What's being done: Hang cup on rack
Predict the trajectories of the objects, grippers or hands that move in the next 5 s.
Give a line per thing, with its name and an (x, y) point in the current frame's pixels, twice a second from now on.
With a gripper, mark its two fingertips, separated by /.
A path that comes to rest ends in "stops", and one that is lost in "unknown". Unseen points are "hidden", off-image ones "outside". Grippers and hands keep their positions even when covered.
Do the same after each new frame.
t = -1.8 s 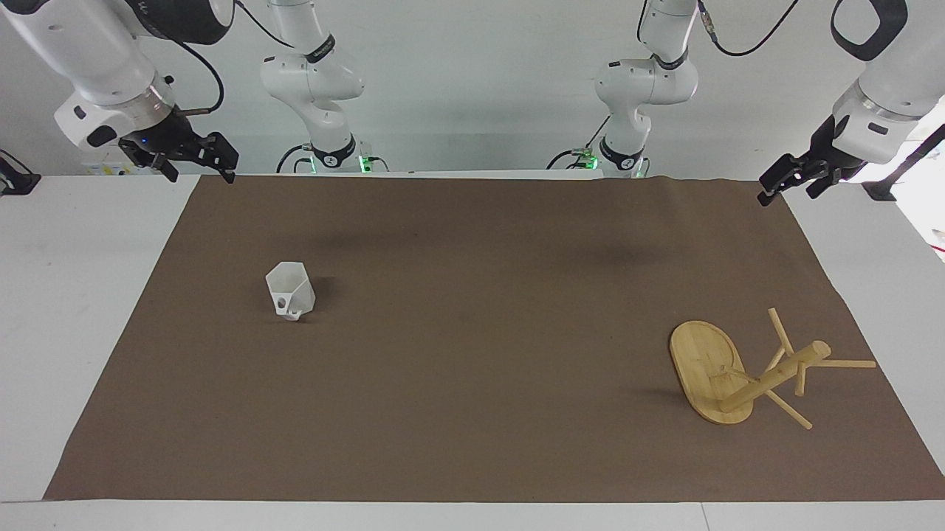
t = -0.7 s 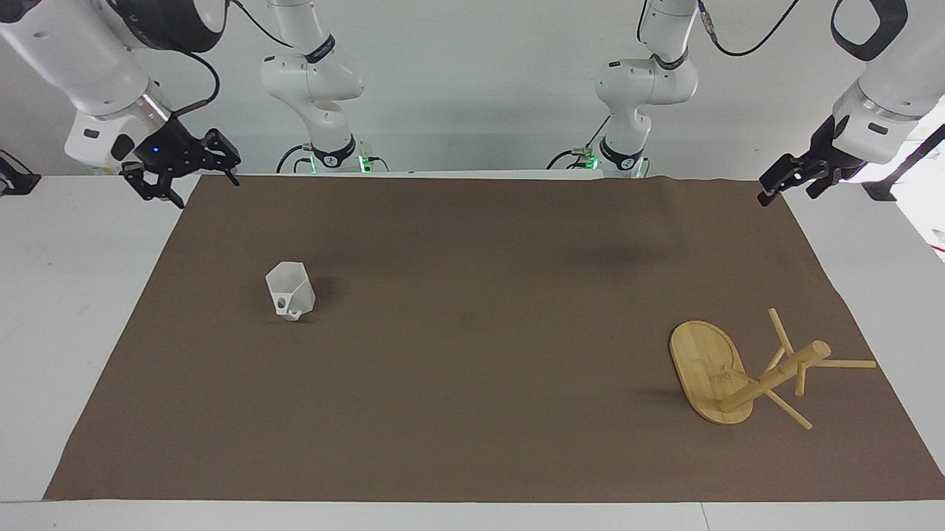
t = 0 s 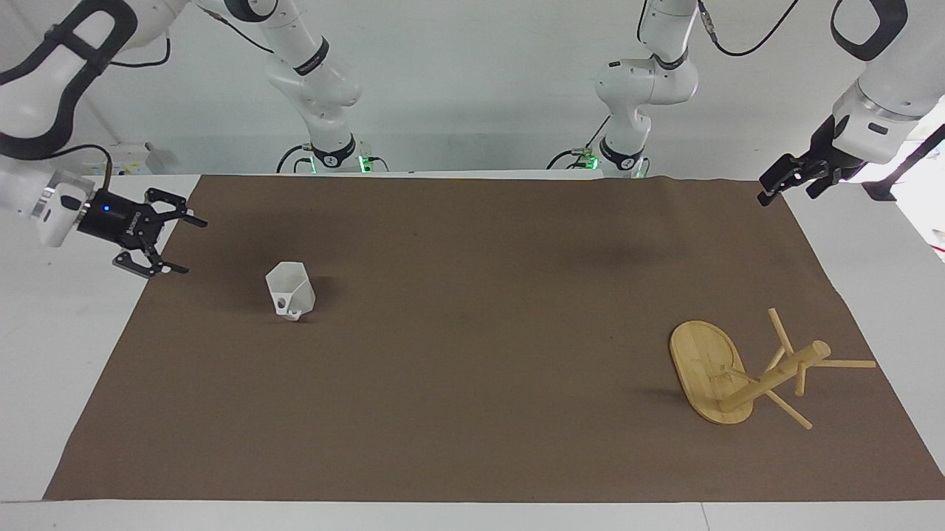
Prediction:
white faceted cup: (291, 291) (291, 291) (291, 291) (291, 291) (291, 291) (296, 291) (333, 293) (440, 297) (518, 287) (543, 279) (544, 279)
robot's left gripper: (766, 200)/(811, 193) (766, 200)/(811, 193) (766, 200)/(811, 193) (766, 200)/(811, 193) (766, 200)/(811, 193) (766, 200)/(811, 193) (765, 200)/(810, 193) (734, 203)/(779, 197) (612, 217)/(653, 202) (570, 257)/(608, 239) (559, 276)/(588, 261)
robot's right gripper: (192, 274)/(208, 232) (251, 314)/(257, 276) (271, 307)/(275, 274) (282, 312)/(287, 279) (290, 312)/(295, 279) (306, 310)/(309, 279) (332, 309)/(333, 283) (470, 317)/(469, 285) (537, 307)/(539, 274) (552, 301)/(554, 269) (553, 301)/(555, 269)

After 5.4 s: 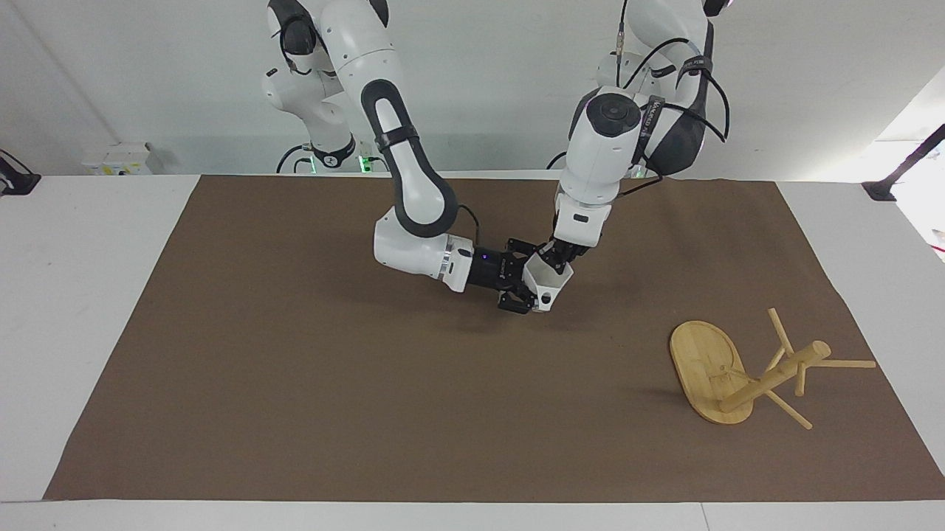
white faceted cup: (545, 280) (545, 285) (564, 307) (635, 298) (659, 316) (675, 353) (692, 361) (700, 363) (715, 367) (726, 378) (727, 386)
robot's left gripper: (558, 272)/(563, 270) (558, 275)/(559, 274) (576, 294)/(578, 293) (641, 286)/(642, 286) (661, 306)/(662, 306) (678, 343)/(678, 343) (693, 349)/(693, 349) (698, 350)/(698, 350) (713, 352)/(713, 351) (729, 357)/(730, 348) (735, 332)/(739, 307)
robot's right gripper: (555, 300)/(557, 269) (549, 307)/(553, 269) (517, 321)/(521, 279) (422, 337)/(426, 296) (304, 315)/(319, 272) (230, 286)/(266, 249) (183, 211)/(237, 195) (166, 192)/(219, 190) (167, 185)/(218, 187) stops

